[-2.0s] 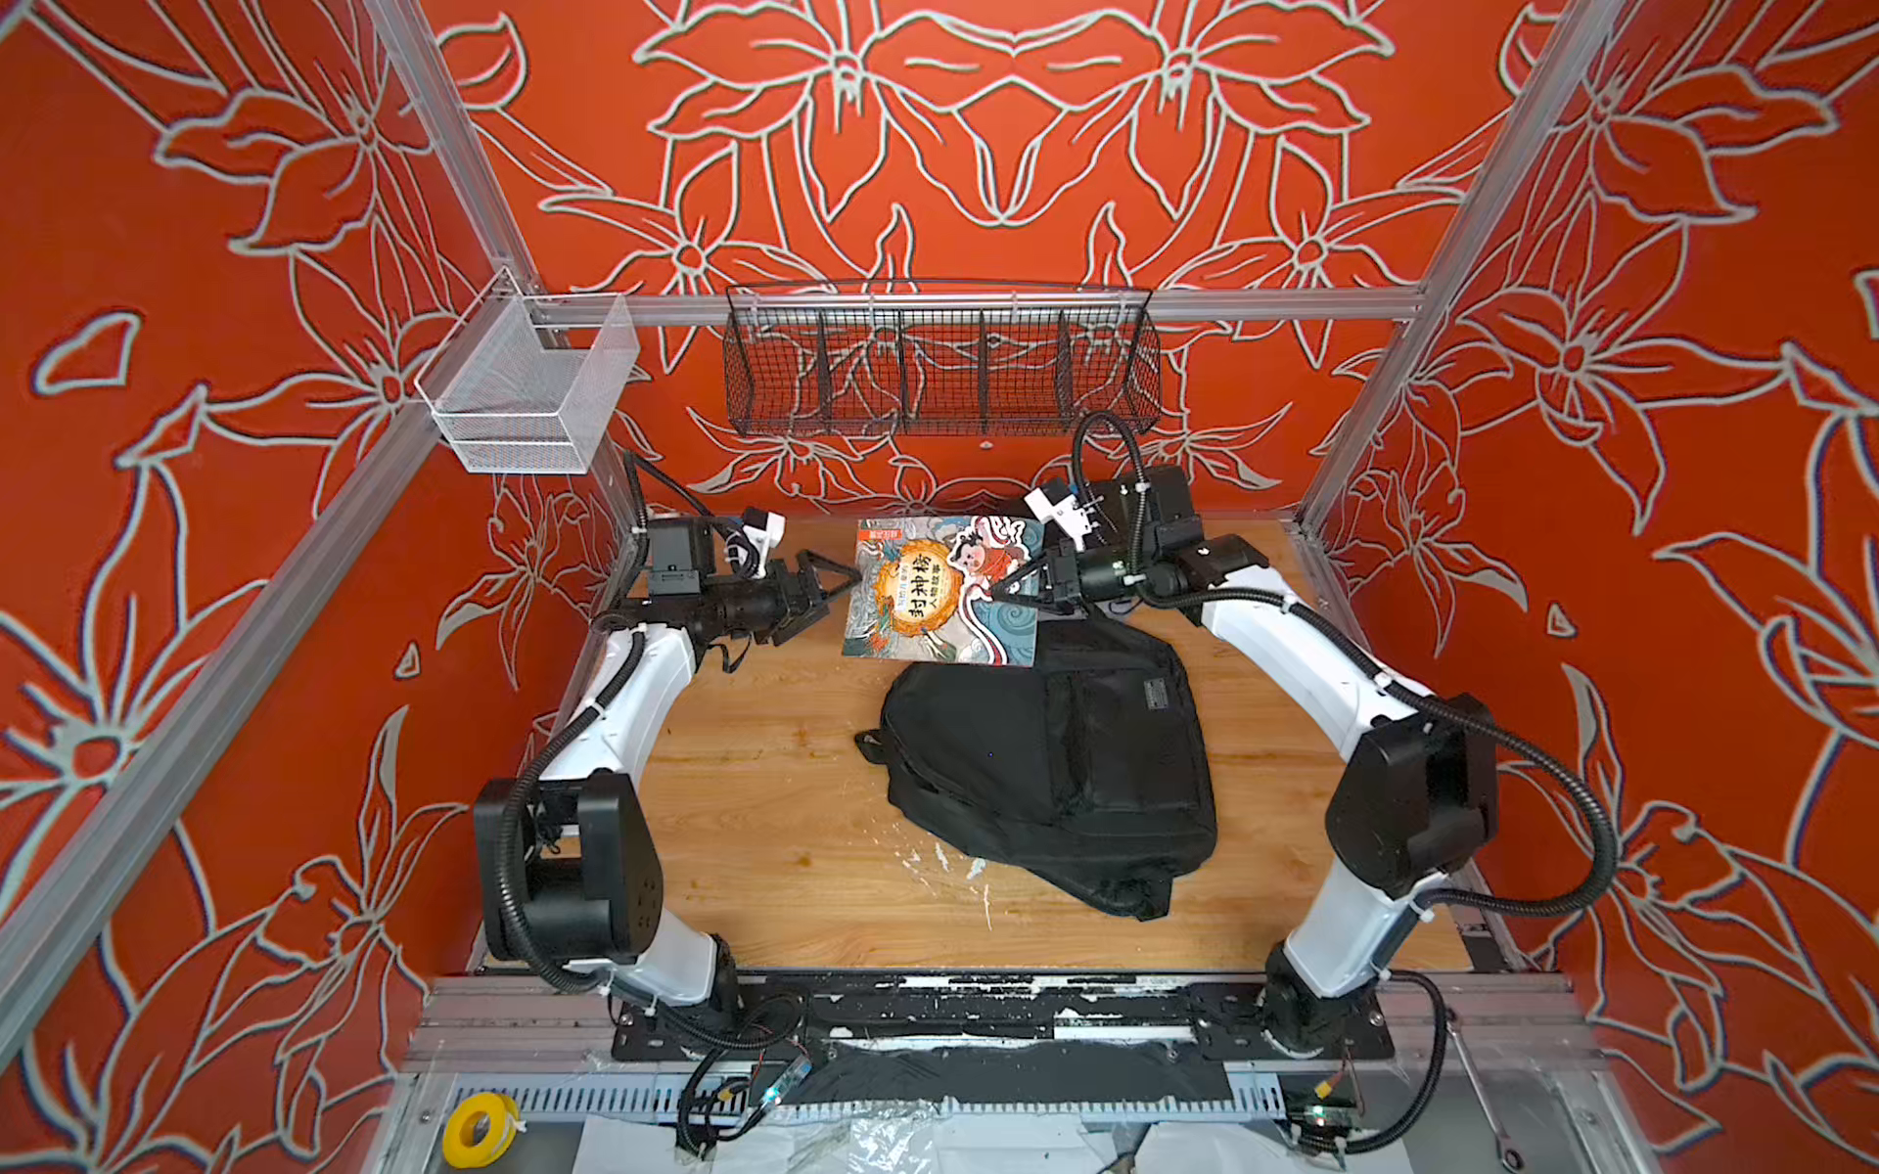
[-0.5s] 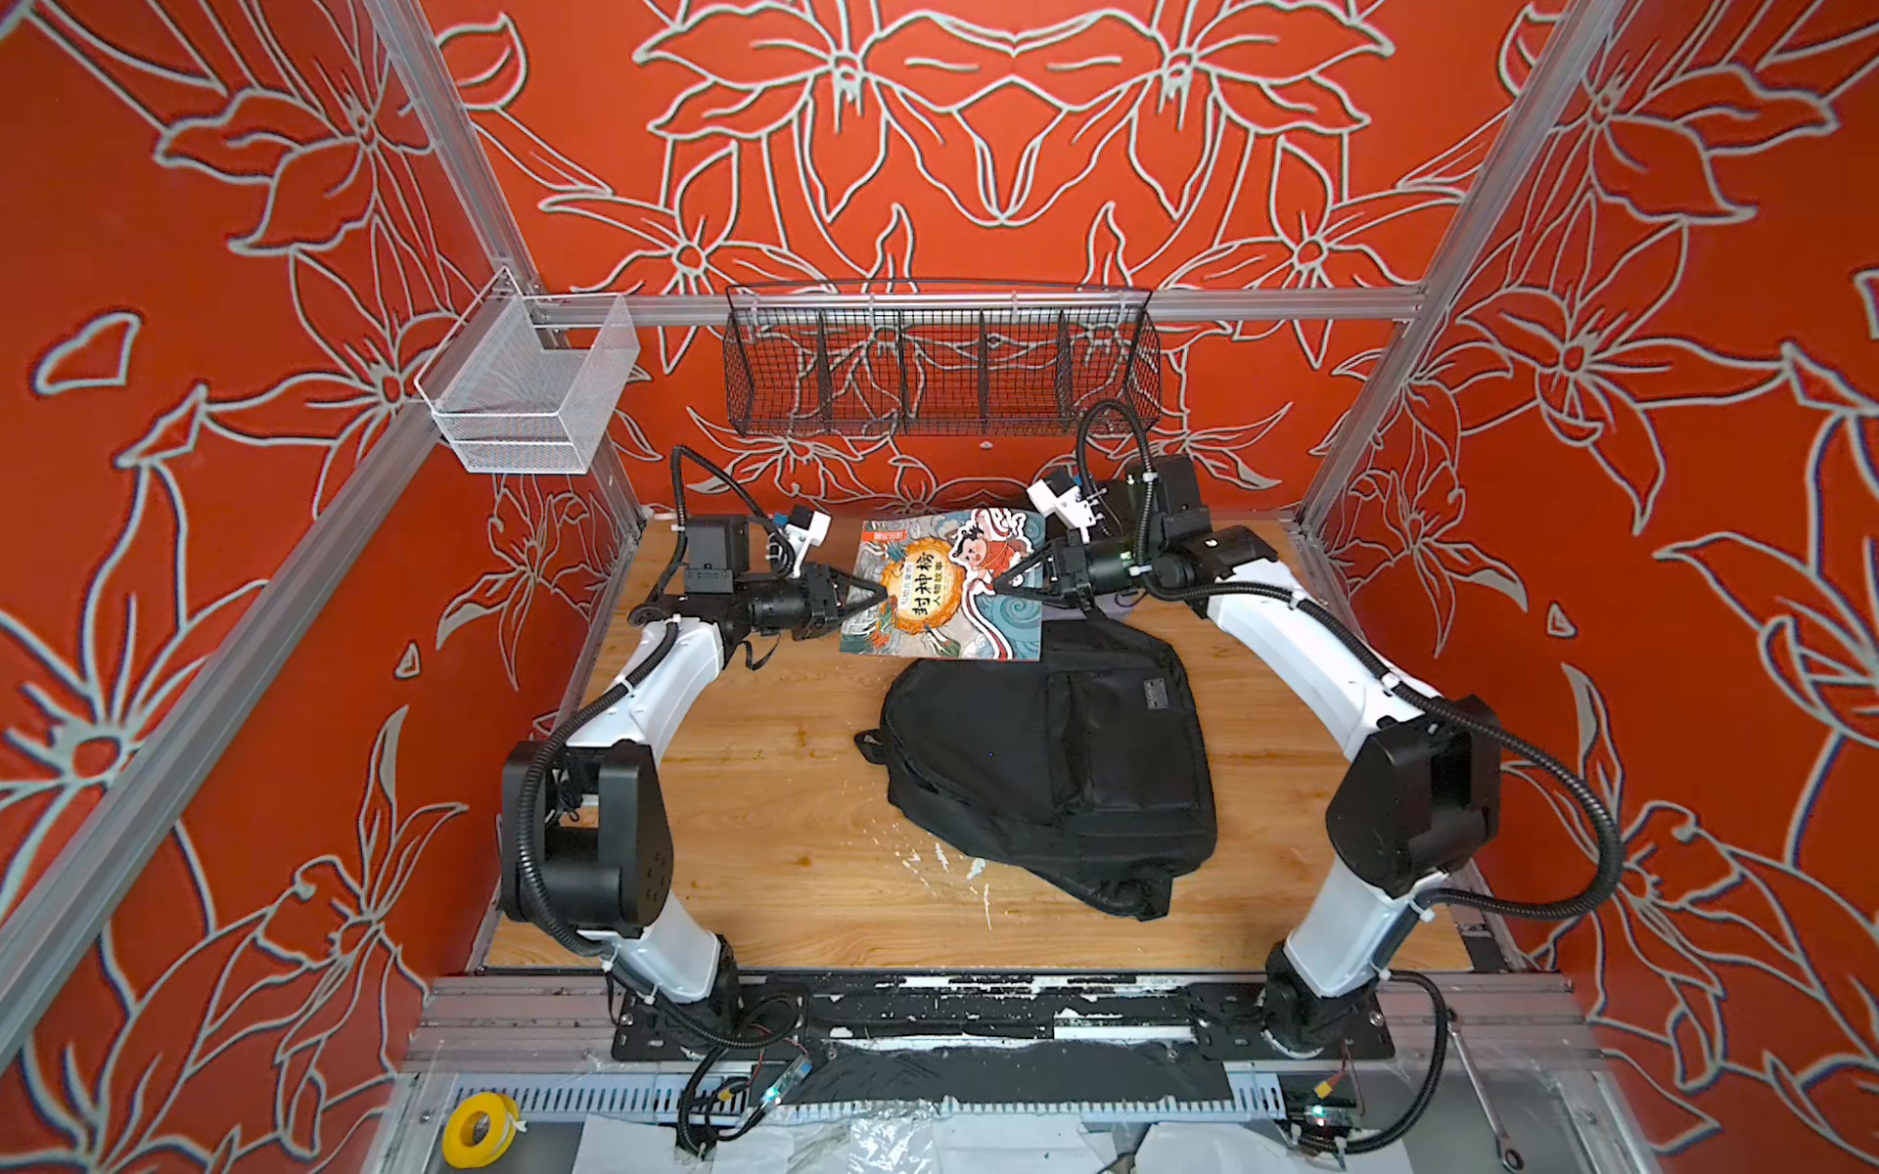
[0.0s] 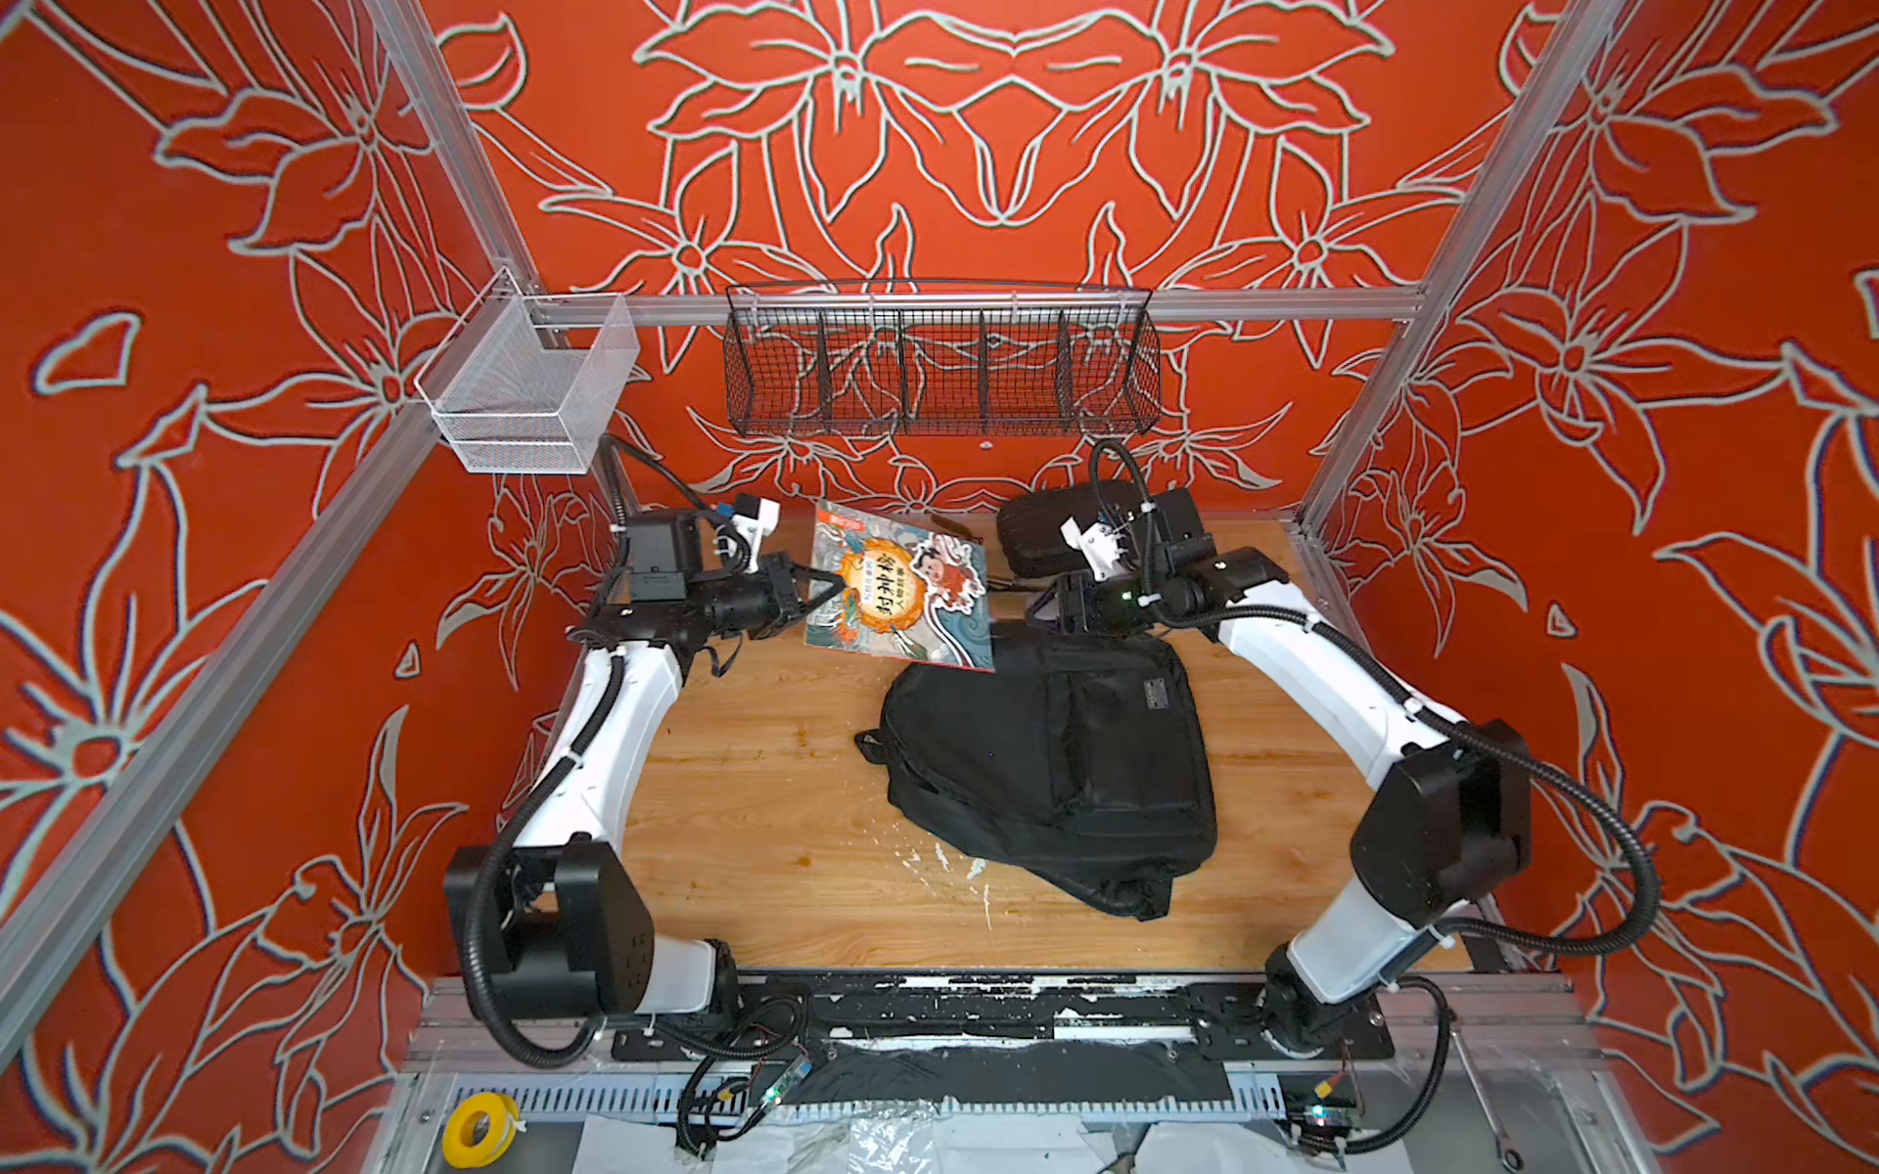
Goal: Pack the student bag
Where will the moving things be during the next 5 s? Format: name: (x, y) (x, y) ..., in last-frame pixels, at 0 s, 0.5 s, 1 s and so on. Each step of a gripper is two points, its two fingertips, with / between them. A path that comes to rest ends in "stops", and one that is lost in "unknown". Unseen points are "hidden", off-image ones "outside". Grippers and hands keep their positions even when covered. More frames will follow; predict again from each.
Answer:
colorful illustrated book: (898, 587) (830, 613) (788, 633) (812, 645) (868, 672) (943, 711) (991, 731) (1012, 741) (1016, 743) hidden hidden
left gripper: (843, 581)/(843, 587) (779, 611)/(779, 617) (739, 633)/(739, 639) (760, 645)/(760, 651) (819, 663)/(818, 669) (902, 685)/(899, 691) (955, 698)/(952, 704) (972, 696)/(968, 706) (949, 659)/(945, 679) (913, 666)/(910, 689) (902, 723)/(897, 744)
right gripper: (1022, 590)/(1028, 616) (962, 689)/(971, 704) (929, 749)/(939, 757) (979, 719)/(983, 726) (1014, 693)/(1017, 701) (1016, 682)/(1019, 690) (1012, 681)/(1015, 690) (1006, 682)/(1009, 691) (994, 691)/(997, 700) (985, 679)/(995, 695) (1027, 740)/(1041, 755)

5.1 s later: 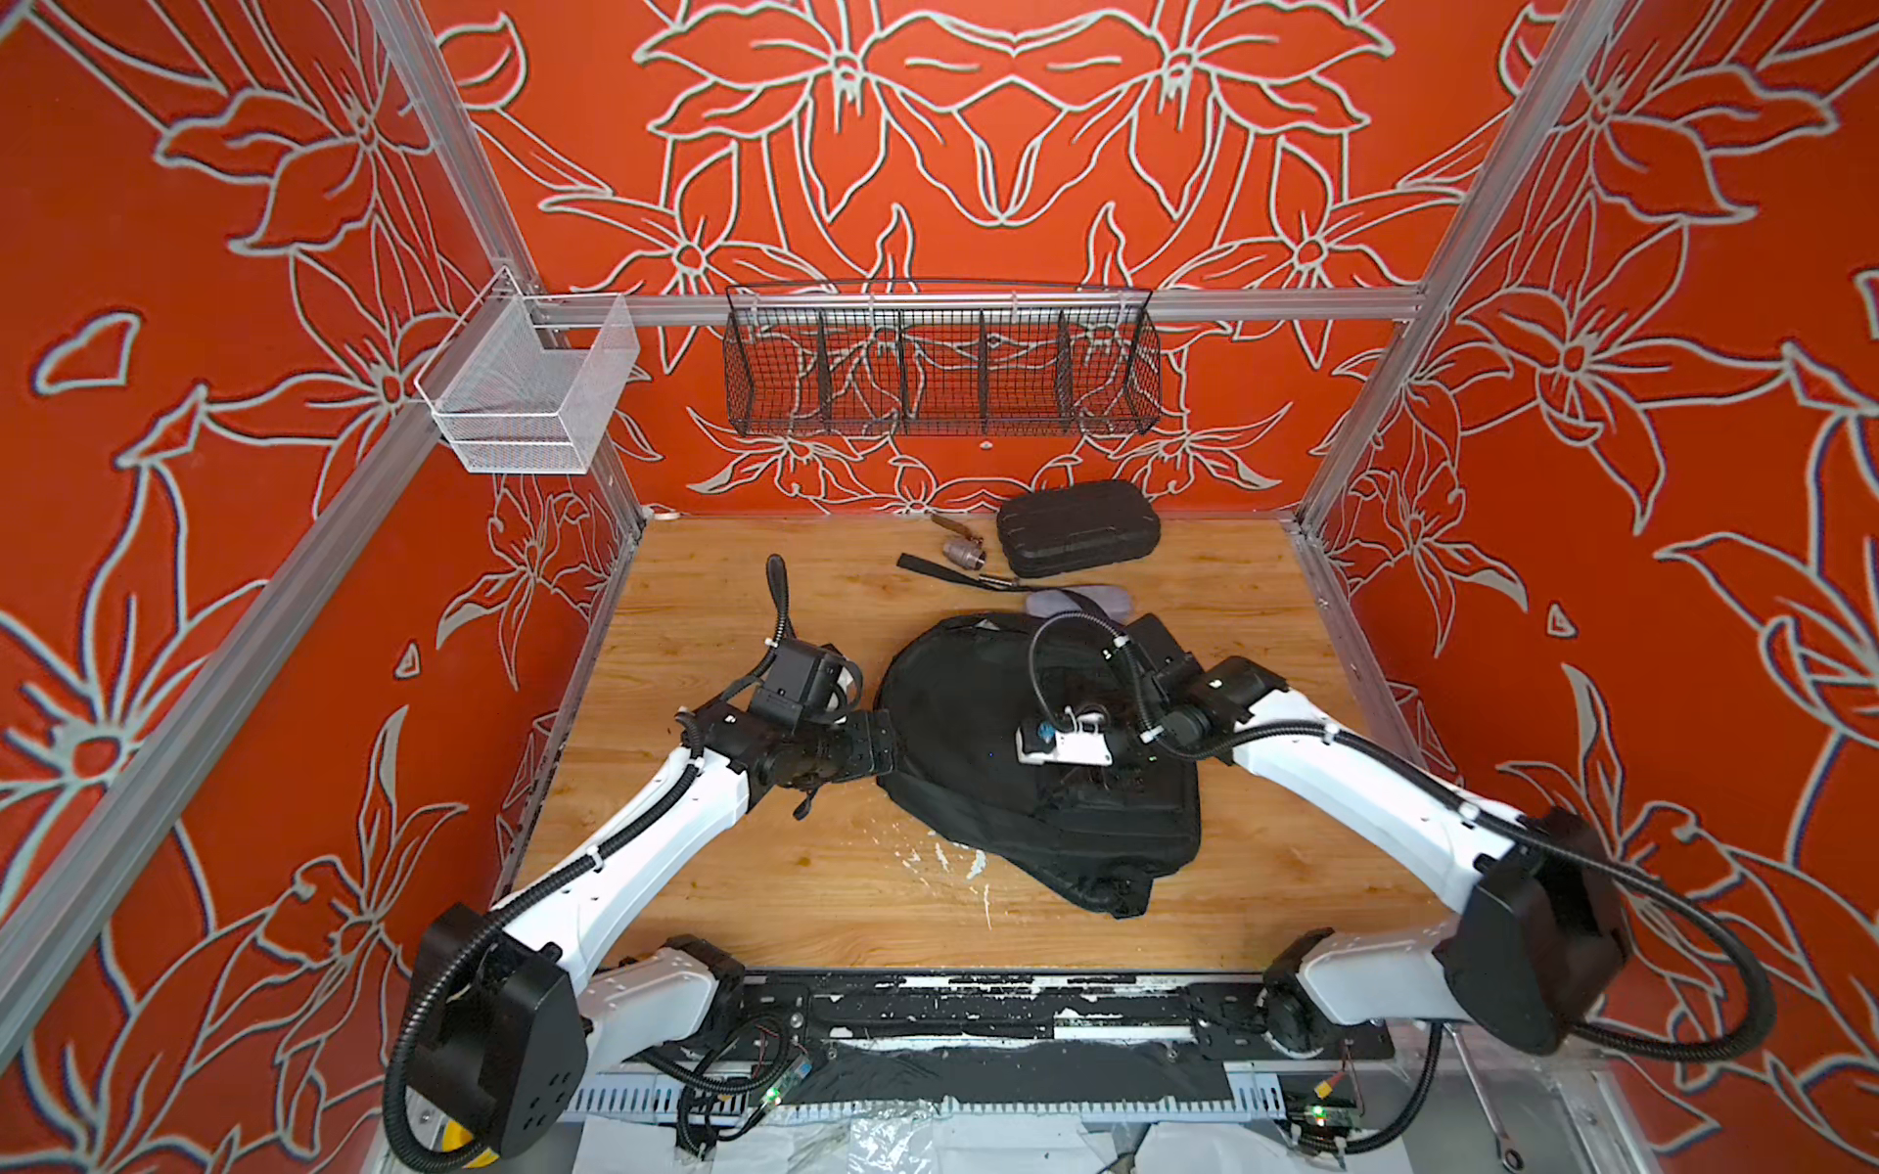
left gripper: (901, 743)/(896, 763) (898, 741)/(896, 754) (897, 734)/(897, 743) (898, 725)/(898, 734) (898, 722)/(898, 731) (898, 722)/(898, 731) (921, 742)/(917, 753) (943, 761)/(936, 776) (966, 781)/(954, 798) (983, 772)/(971, 788) (1001, 777)/(988, 787)
right gripper: (1042, 763)/(1057, 778) (1027, 794)/(1042, 806) (1016, 802)/(1029, 814) (1013, 786)/(1025, 797) (1009, 776)/(1021, 788) (1001, 772)/(1013, 784) (1002, 770)/(1014, 782) (1003, 768)/(1015, 780) (1004, 766)/(1016, 778) (1031, 749)/(1043, 761) (1065, 749)/(1075, 761)

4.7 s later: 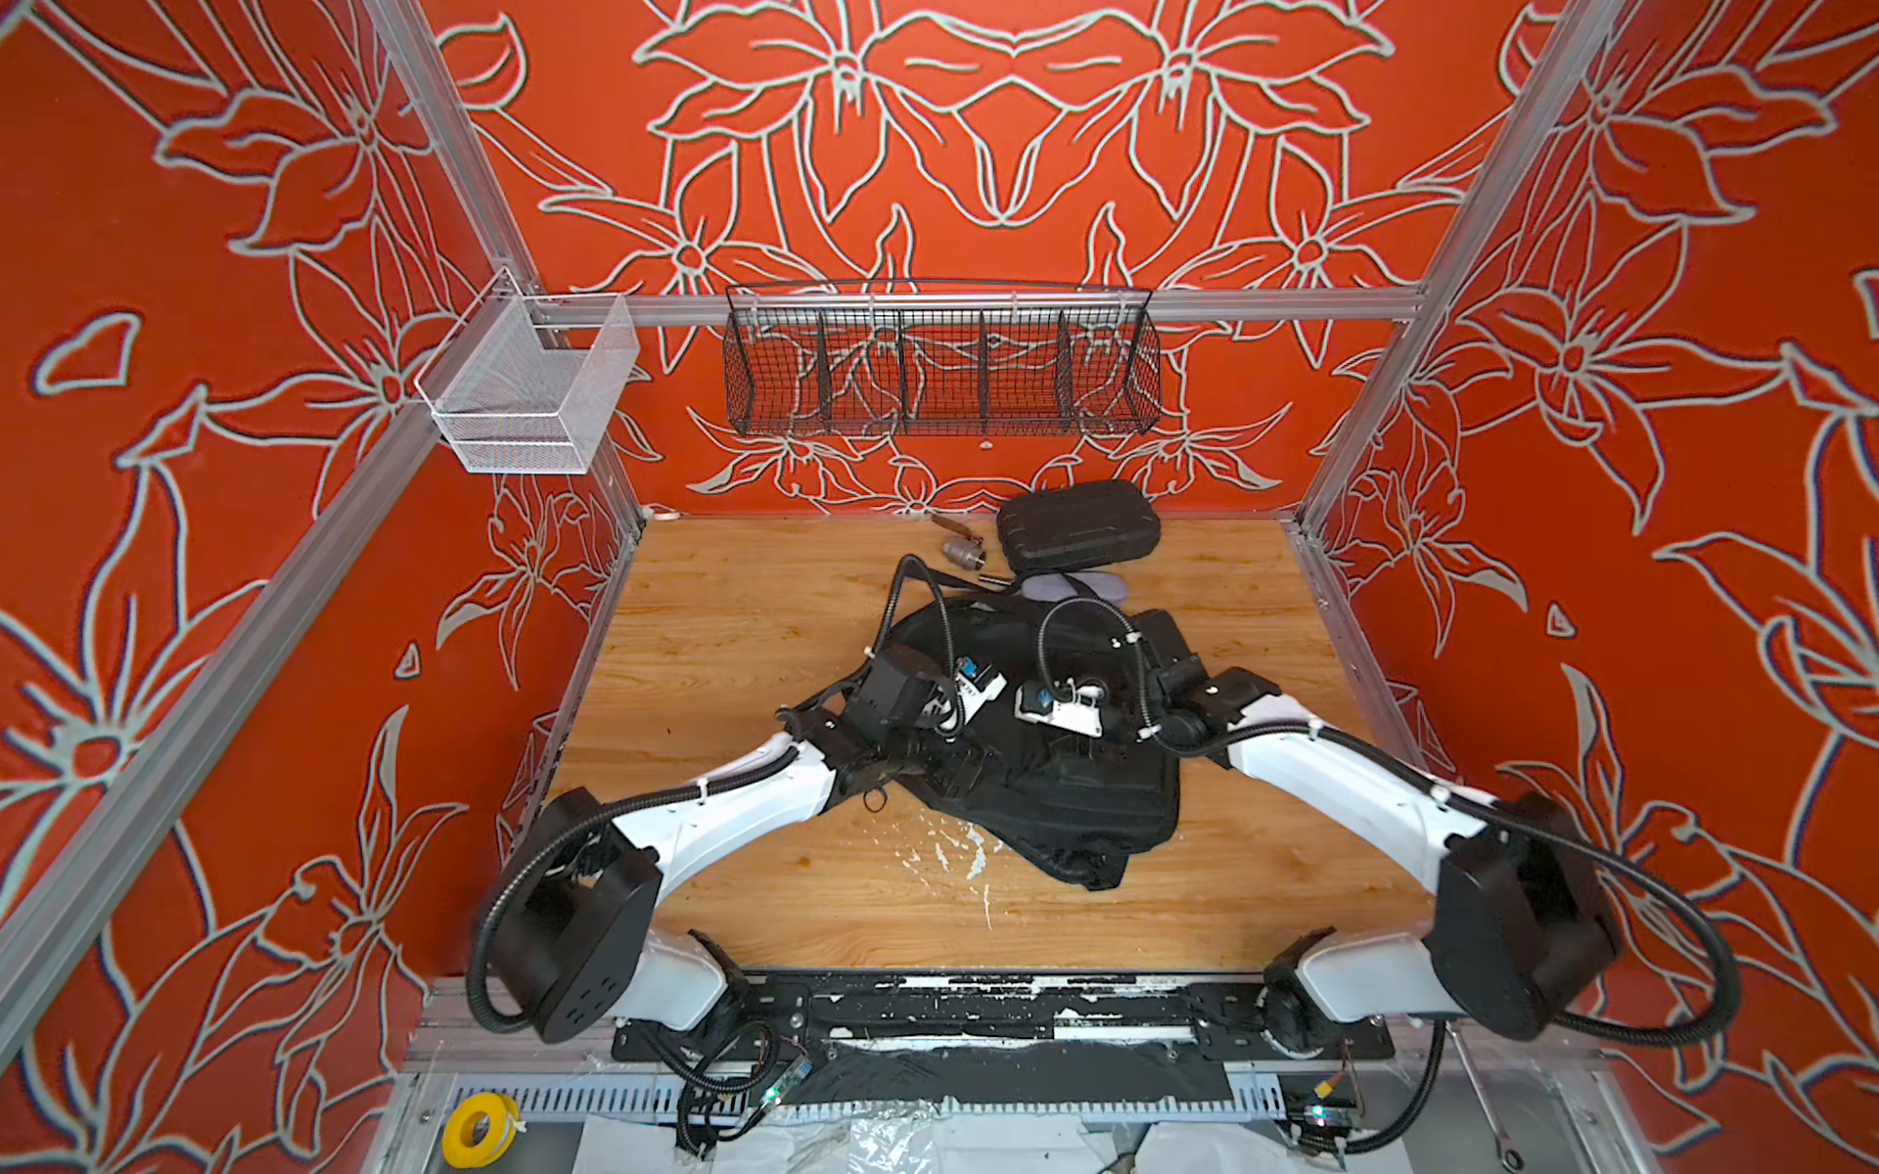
left gripper: (989, 769)/(978, 784) (1008, 782)/(994, 790) (1025, 787)/(1010, 789) (1022, 780)/(1007, 780) (988, 758)/(973, 755) (986, 757)/(973, 754) (1005, 772)/(995, 769) (1002, 770)/(994, 767) (967, 734)/(958, 732) (946, 726)/(937, 727) (950, 732)/(942, 735)
right gripper: (1042, 743)/(1054, 754) (1080, 753)/(1090, 765) (1093, 782)/(1102, 794) (1085, 808)/(1093, 819) (1080, 809)/(1086, 819) (1076, 810)/(1082, 819) (1073, 810)/(1079, 819) (1072, 810)/(1077, 819) (1072, 811)/(1078, 821) (1065, 816)/(1072, 828) (1017, 813)/(1028, 828)

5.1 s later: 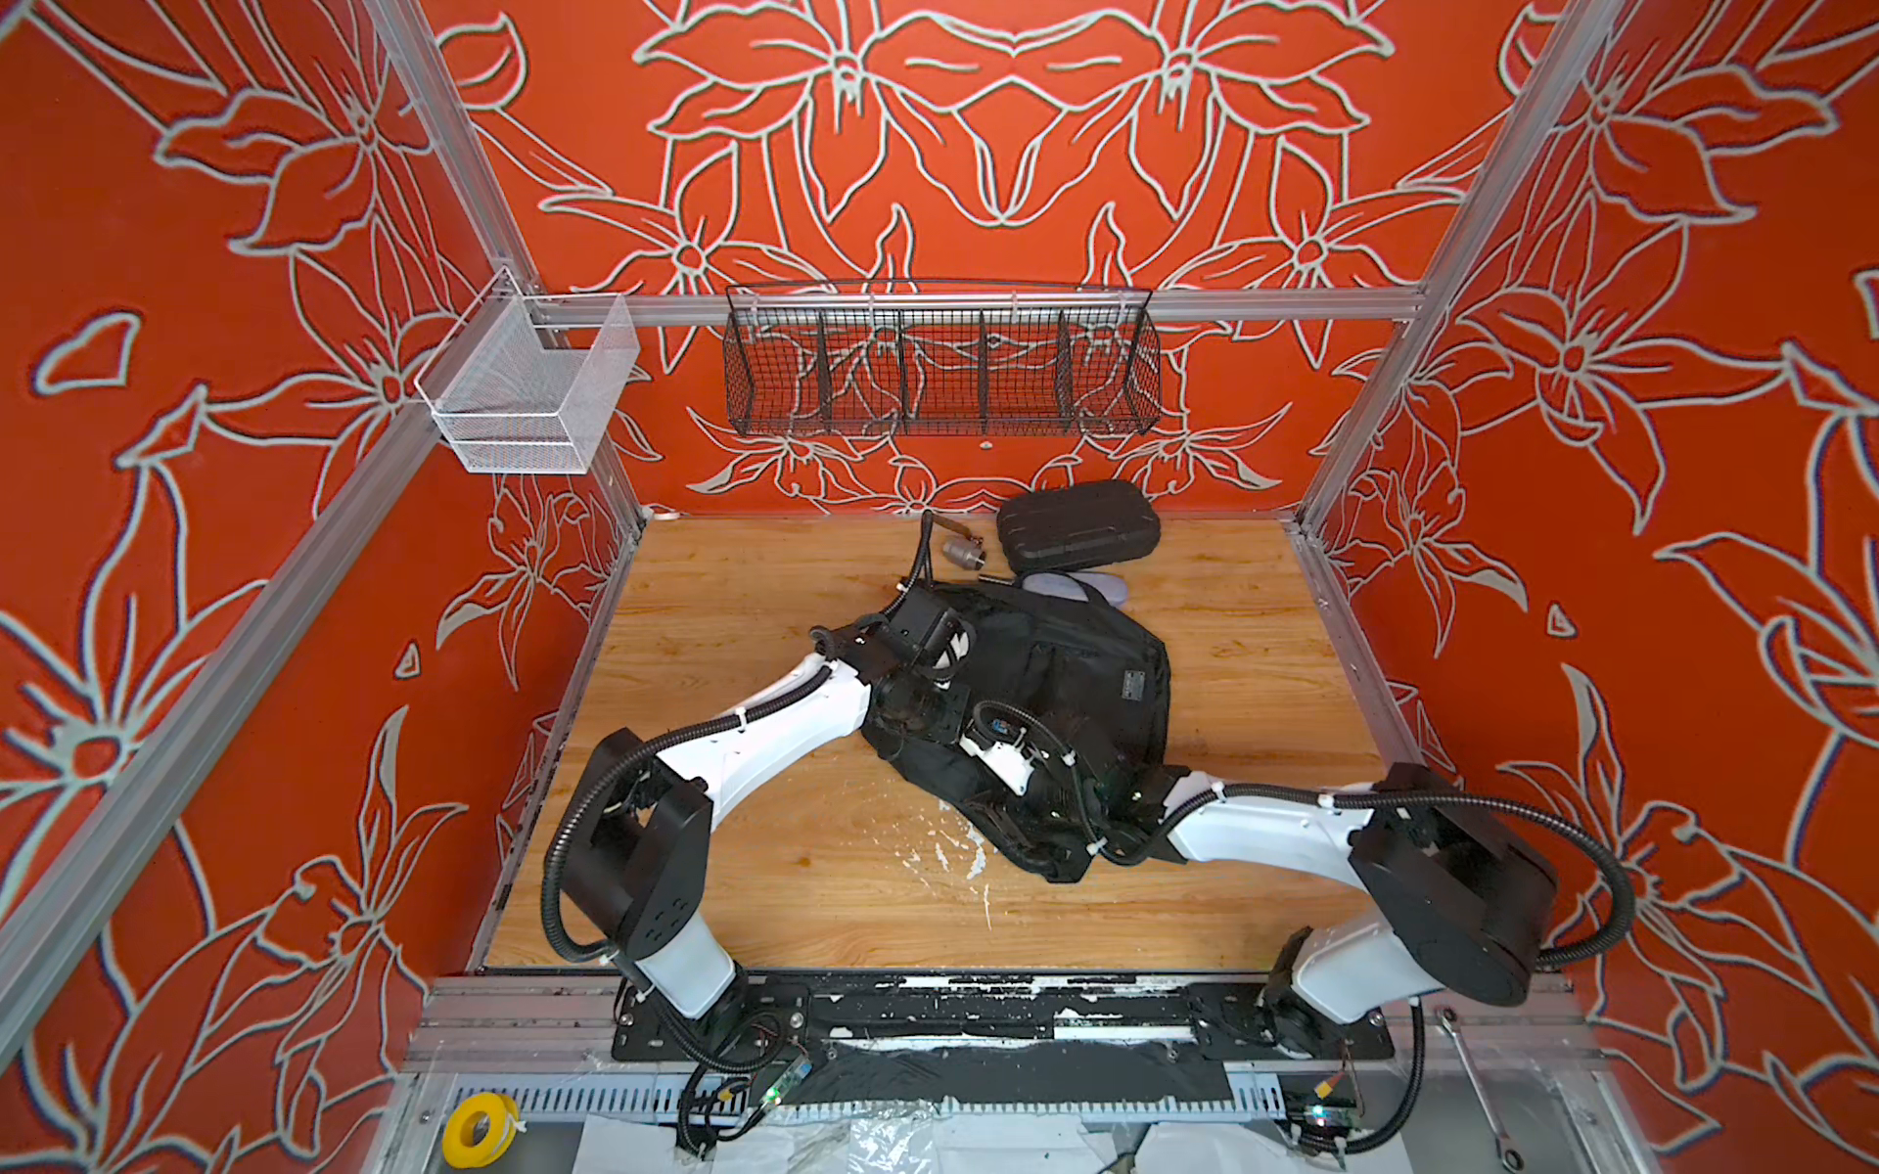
black backpack: (1019, 722) (1019, 722) (1019, 722) (1022, 728) (1027, 738) (1031, 747) (1033, 748) (1026, 753) (1018, 759) (1011, 777) (1010, 781)
left gripper: (951, 734)/(943, 737) (949, 734)/(940, 737) (945, 734)/(936, 737) (922, 722)/(913, 724) (883, 701)/(874, 704) (882, 697)/(873, 700) (889, 703)/(880, 706) (888, 688)/(880, 691) (887, 667)/(878, 670) (894, 649)/(885, 652) (913, 631)/(902, 639)
right gripper: (1007, 813)/(1019, 828) (1010, 805)/(1021, 817) (1000, 781)/(1011, 791) (998, 777)/(1007, 786) (1009, 780)/(1017, 789) (992, 779)/(1001, 788) (948, 762)/(957, 771) (934, 771)/(943, 780) (924, 784)/(933, 793) (913, 815)/(921, 824) (913, 809)/(924, 821)

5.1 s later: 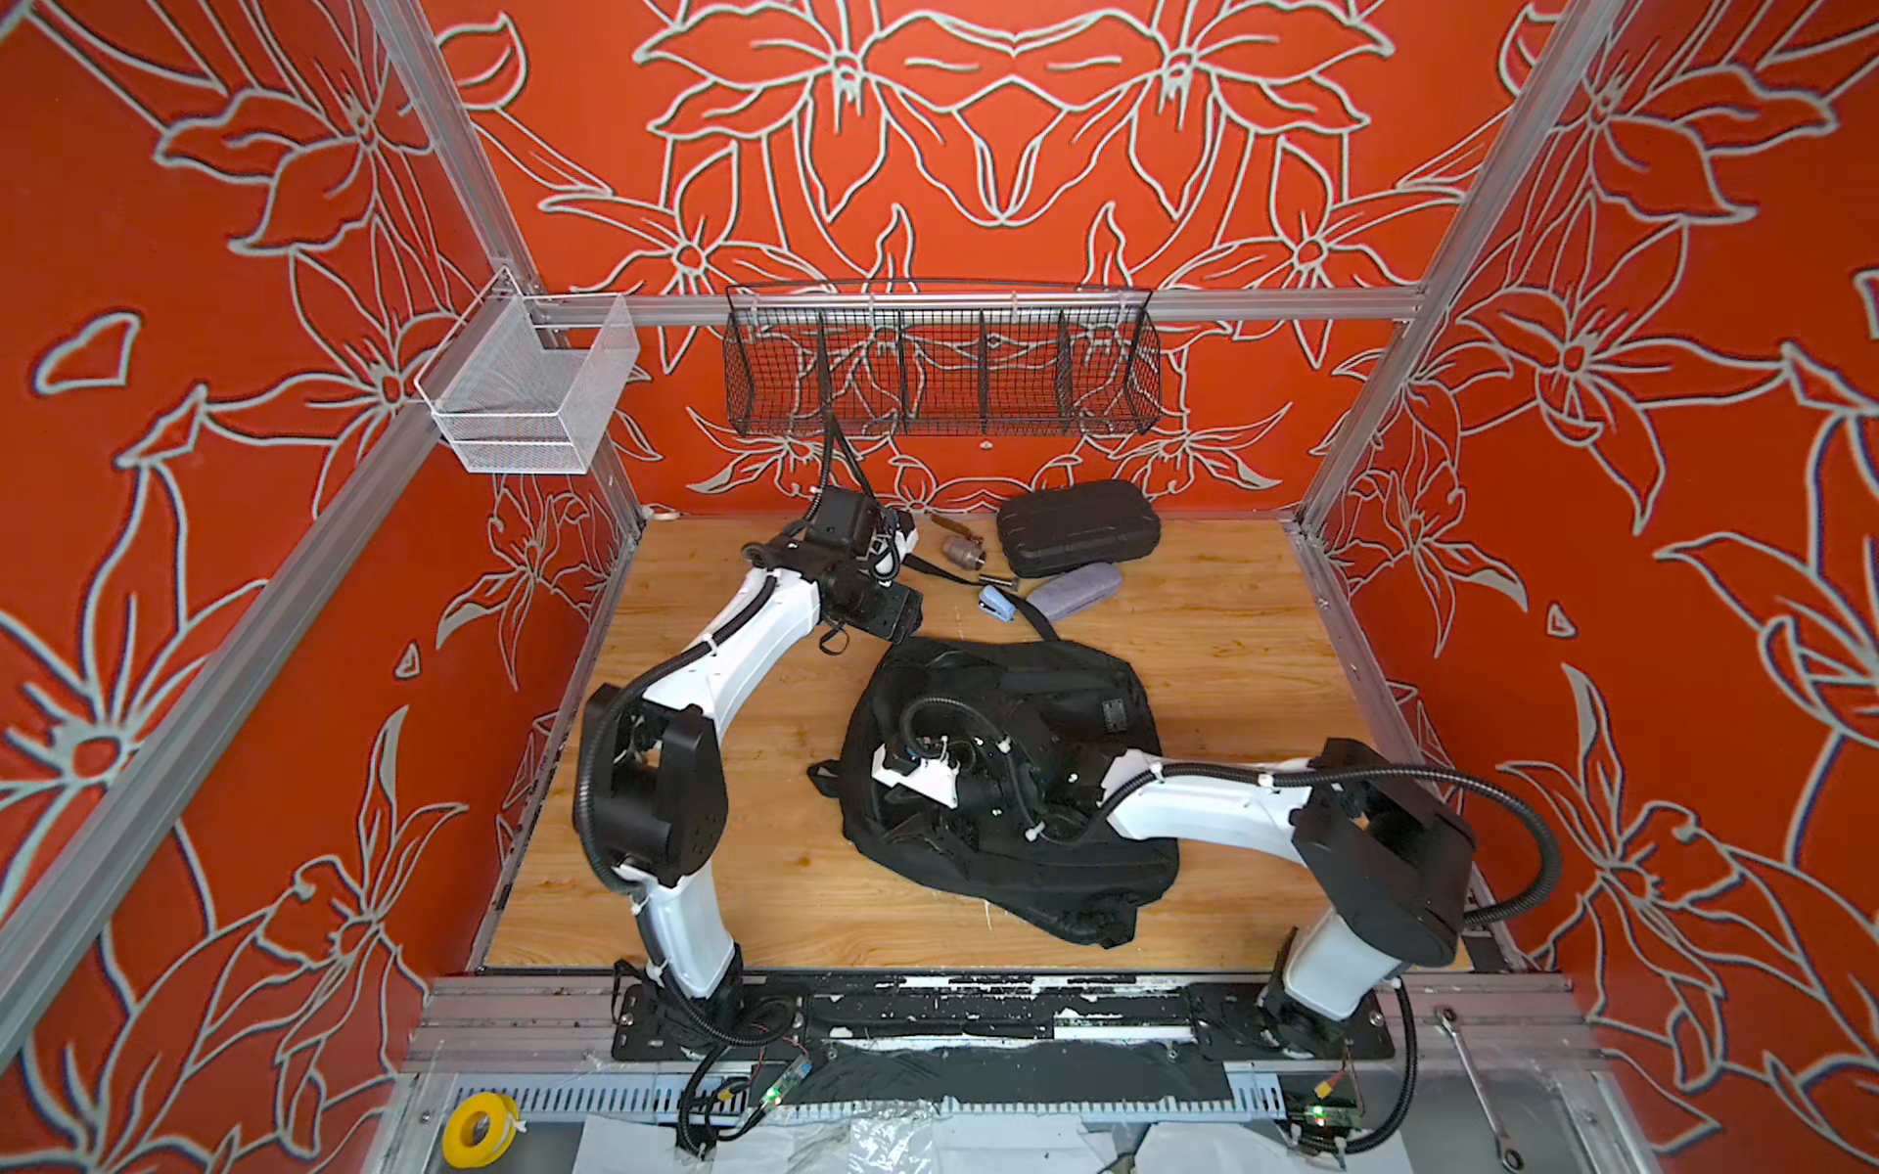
black backpack: (1010, 781) (1010, 781) (1010, 781) (1010, 781) (1009, 780) (1007, 778) (1007, 778) (1005, 778) (996, 781) (979, 783) (953, 786)
left gripper: (916, 628)/(904, 637) (875, 628)/(866, 645) (874, 686)/(862, 700) (877, 684)/(866, 694) (875, 681)/(867, 687) (875, 675)/(869, 681) (875, 675)/(869, 681) (866, 677)/(860, 683) (848, 687)/(842, 693) (826, 684)/(820, 690) (800, 678)/(794, 684)
right gripper: (913, 807)/(925, 819) (968, 667)/(980, 681) (943, 661)/(955, 673) (926, 658)/(938, 670) (922, 662)/(933, 673) (924, 665)/(933, 674) (939, 658)/(947, 667) (959, 649)/(968, 658) (969, 652)/(977, 660) (989, 658)/(997, 667) (1014, 671)/(1023, 680)

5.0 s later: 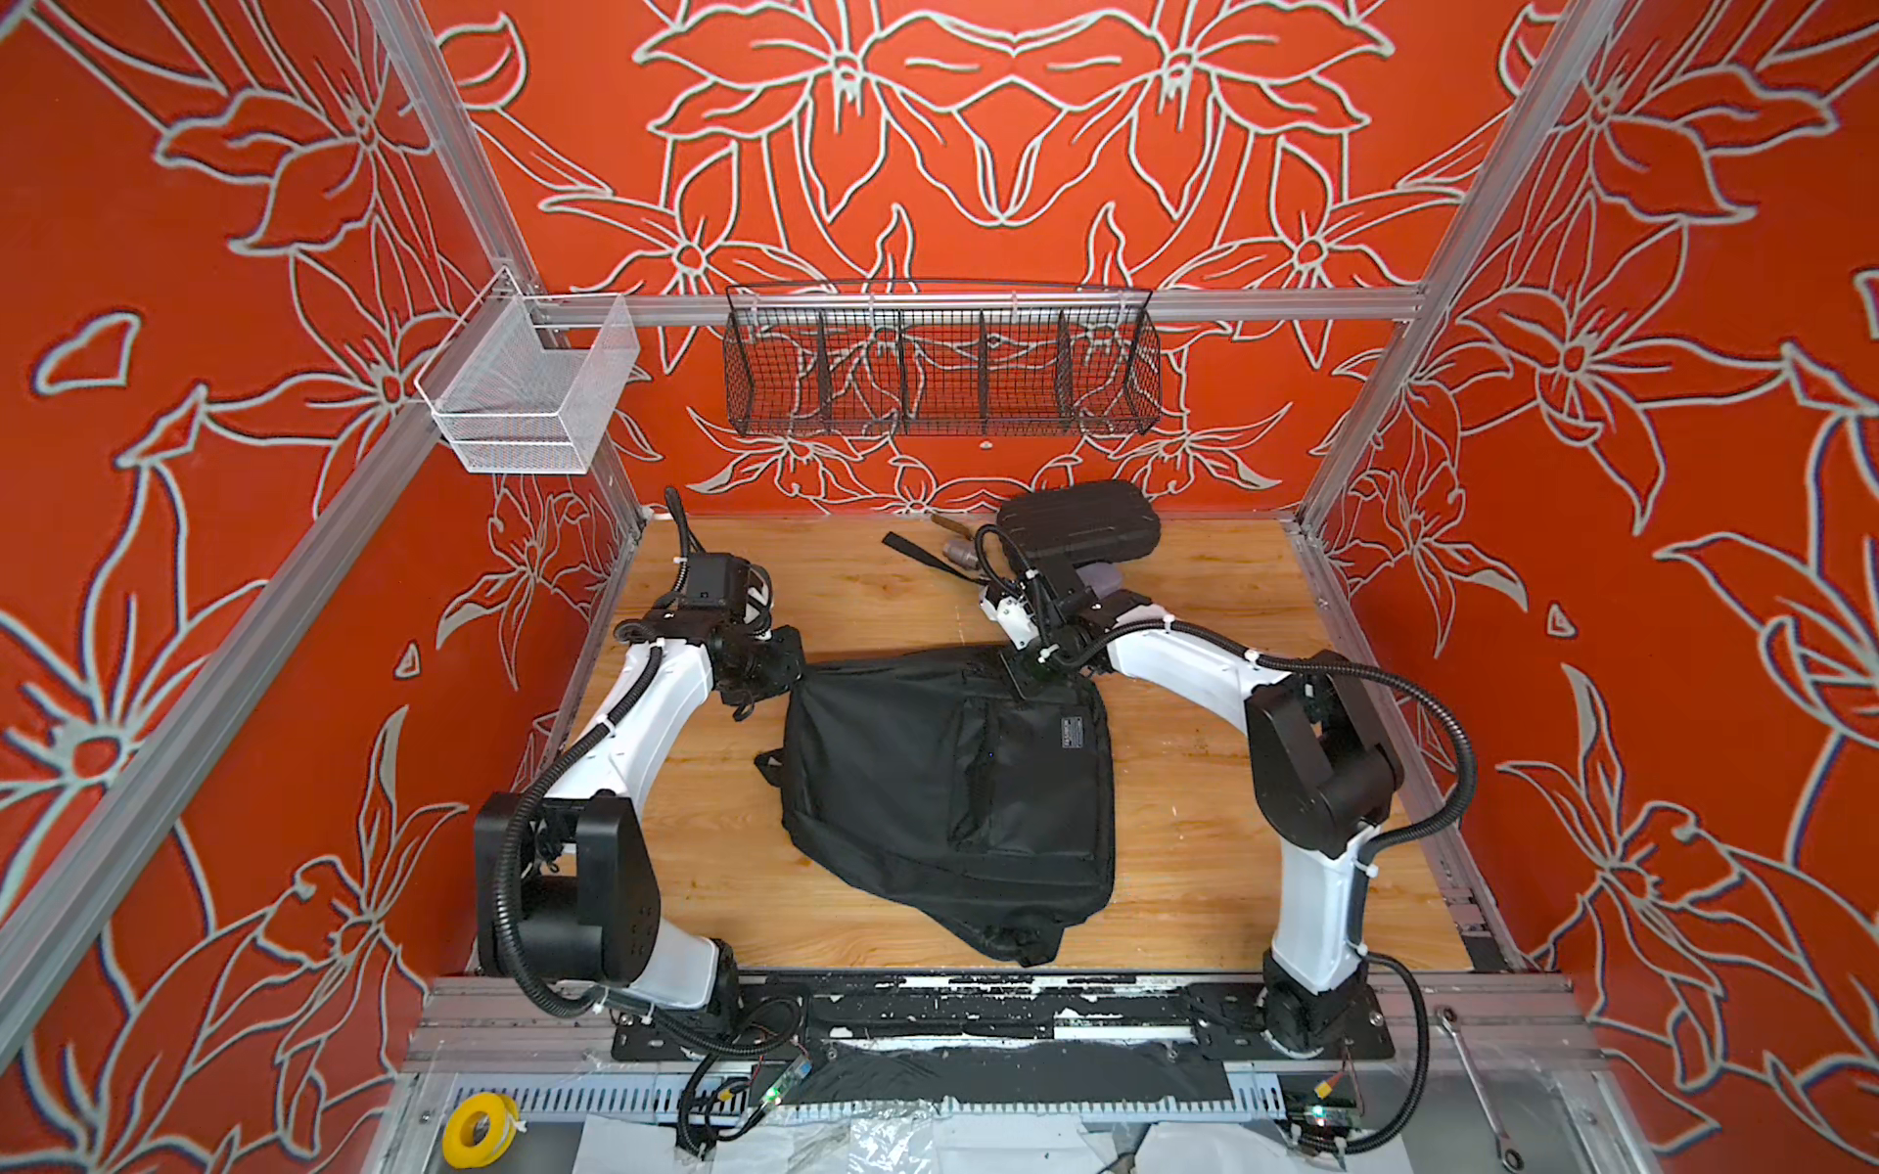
black backpack: (951, 787) (929, 774) (916, 766) stops
left gripper: (799, 678)/(793, 684) (771, 654)/(762, 664) (802, 633)/(791, 648) (901, 632)/(891, 650) (942, 643)/(931, 657) (935, 636)/(924, 651) (930, 635)/(919, 649) (929, 643)/(919, 653) (928, 650)/(919, 657) (918, 652)/(909, 656) (900, 649)/(891, 652)
right gripper: (1016, 672)/(1025, 681) (1023, 654)/(1032, 664) (1029, 664)/(1039, 676) (1023, 694)/(1035, 705) (1010, 692)/(1022, 700) (1003, 689)/(1015, 697) (997, 686)/(1009, 694) (992, 694)/(1004, 703) (987, 703)/(999, 711) (975, 723)/(986, 732) (970, 744)/(982, 753)

